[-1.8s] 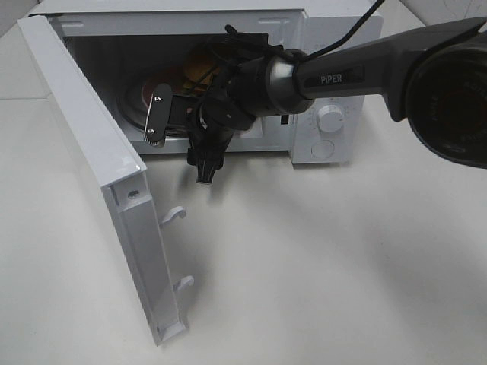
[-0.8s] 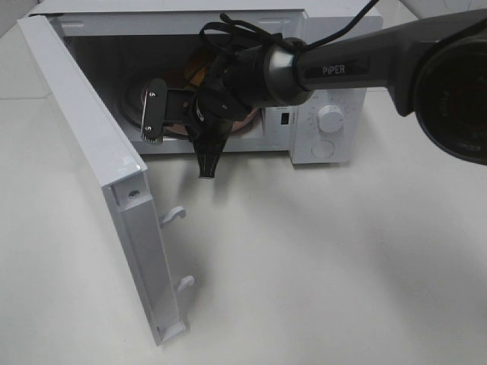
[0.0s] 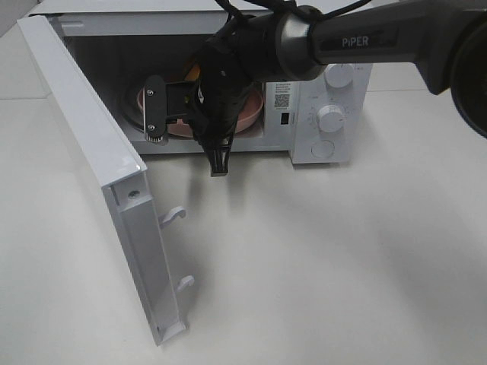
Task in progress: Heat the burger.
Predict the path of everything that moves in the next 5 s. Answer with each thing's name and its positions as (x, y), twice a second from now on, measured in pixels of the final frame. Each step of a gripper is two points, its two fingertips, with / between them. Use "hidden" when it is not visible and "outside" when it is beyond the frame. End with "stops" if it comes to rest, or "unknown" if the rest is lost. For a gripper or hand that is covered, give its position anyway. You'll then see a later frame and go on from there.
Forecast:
pink plate: (201, 106) (203, 119) (204, 132) (211, 145) (237, 159) (277, 179) (368, 212) (440, 196) (452, 198) (454, 198) (445, 198)
burger: (214, 78) (214, 89) (214, 100) (219, 111) (243, 122) (282, 140) (374, 179) (466, 170) hidden (477, 180) (468, 178)
right gripper: (213, 122)/(212, 133) (222, 133)/(223, 145) (231, 144)/(234, 156) (245, 157)/(249, 169) (277, 173)/(282, 187) (327, 198)/(332, 213) (426, 238)/(431, 255) (469, 223)/(467, 240) (451, 218)/(448, 234) (429, 213)/(425, 227) (415, 219)/(418, 235)

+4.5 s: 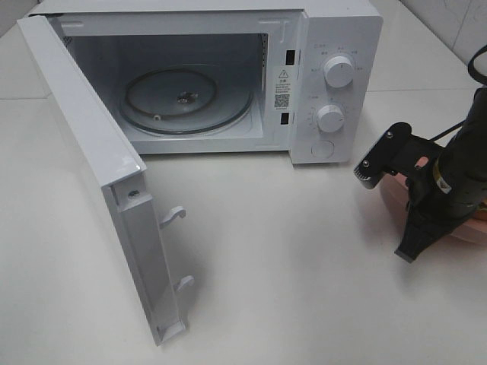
pink plate: (454, 198) (445, 198) (435, 198) stops
burger: (477, 180) (468, 178) (459, 176) stops
right gripper: (429, 213)/(425, 227) (415, 219)/(418, 235) (402, 224)/(411, 243) (384, 211)/(411, 208) (426, 207)/(455, 206) outside outside outside outside outside outside

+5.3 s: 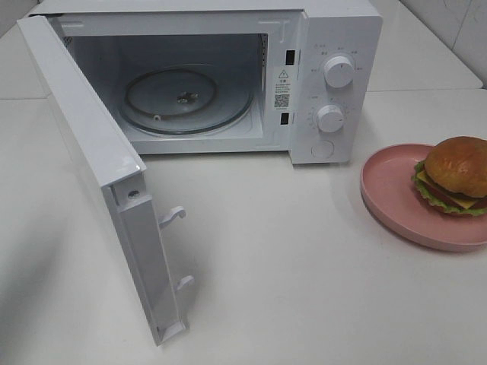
white microwave door: (102, 167) (128, 154) (162, 115) (172, 95) stops
left gripper: outside (122, 174)/(103, 139) (164, 155)/(144, 121) (224, 134)/(202, 105) (278, 122)/(254, 98) (310, 102)/(277, 85) (291, 116)/(255, 109) (243, 90)/(214, 113) outside outside outside

